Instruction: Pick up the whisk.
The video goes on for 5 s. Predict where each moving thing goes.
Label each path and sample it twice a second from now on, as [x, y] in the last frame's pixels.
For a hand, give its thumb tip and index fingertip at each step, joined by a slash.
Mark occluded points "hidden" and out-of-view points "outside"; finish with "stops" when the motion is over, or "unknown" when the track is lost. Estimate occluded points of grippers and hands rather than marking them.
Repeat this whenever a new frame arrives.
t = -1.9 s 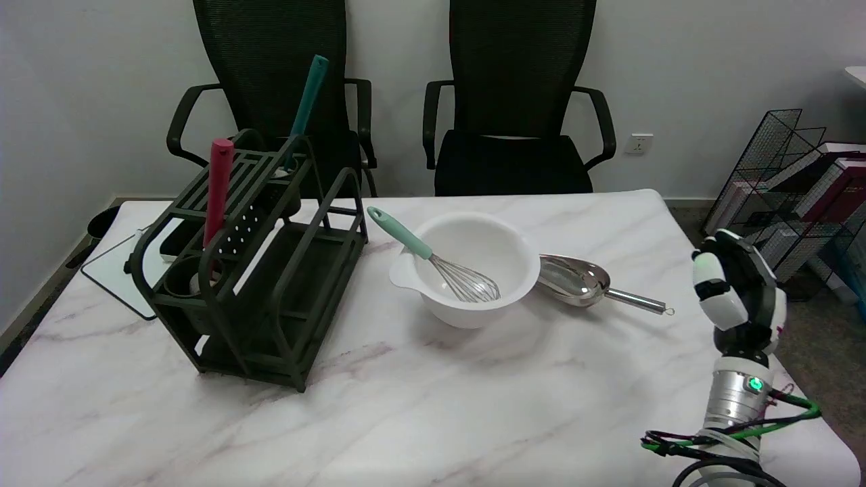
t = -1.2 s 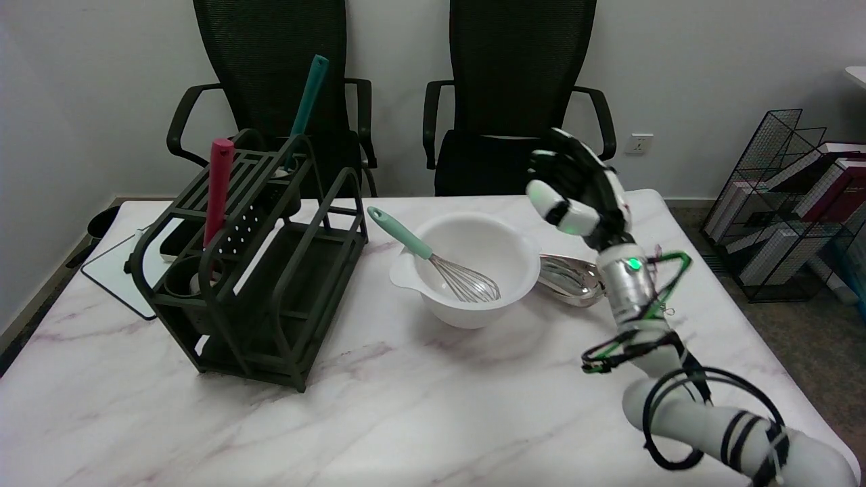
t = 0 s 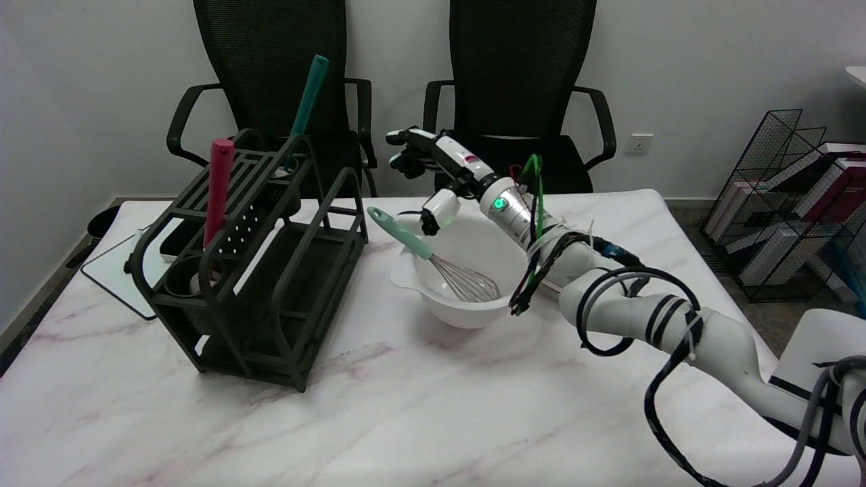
white and black robot hand: [399, 218]/[388, 138] [380, 238]/[369, 160] [367, 249]/[359, 173] [360, 249]/[352, 179] [361, 248]/[353, 185] [363, 240]/[358, 196] [365, 232]/[364, 207] [364, 230]/[363, 212] [357, 235]/[352, 207] [350, 241]/[342, 203] [347, 246]/[336, 200]

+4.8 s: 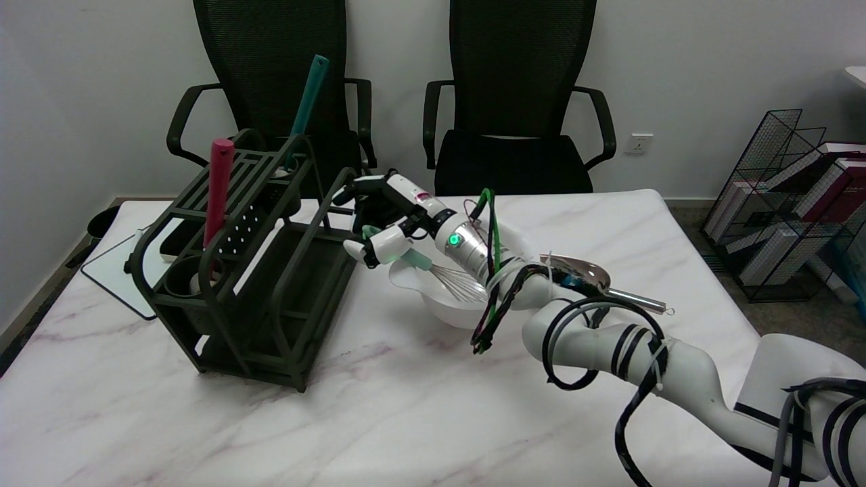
whisk with mint green handle: [429, 264] [430, 264] [431, 264] [432, 264] [441, 258] [451, 253] [463, 250] [475, 247] [486, 243] [487, 235] [483, 219]
white mixing bowl: [467, 269] [467, 269] [467, 269] [467, 269] [467, 269] [467, 269] [467, 269] [467, 269] [490, 271] [482, 271] [472, 271]
white and black robot hand: [346, 245]/[336, 200] [347, 247]/[336, 200] [348, 248]/[336, 200] [349, 250]/[336, 200] [367, 243]/[365, 206] [384, 235]/[394, 212] [398, 229]/[410, 214] [411, 223]/[426, 215] [415, 215]/[431, 211] [411, 202]/[429, 197] [408, 176]/[427, 171]

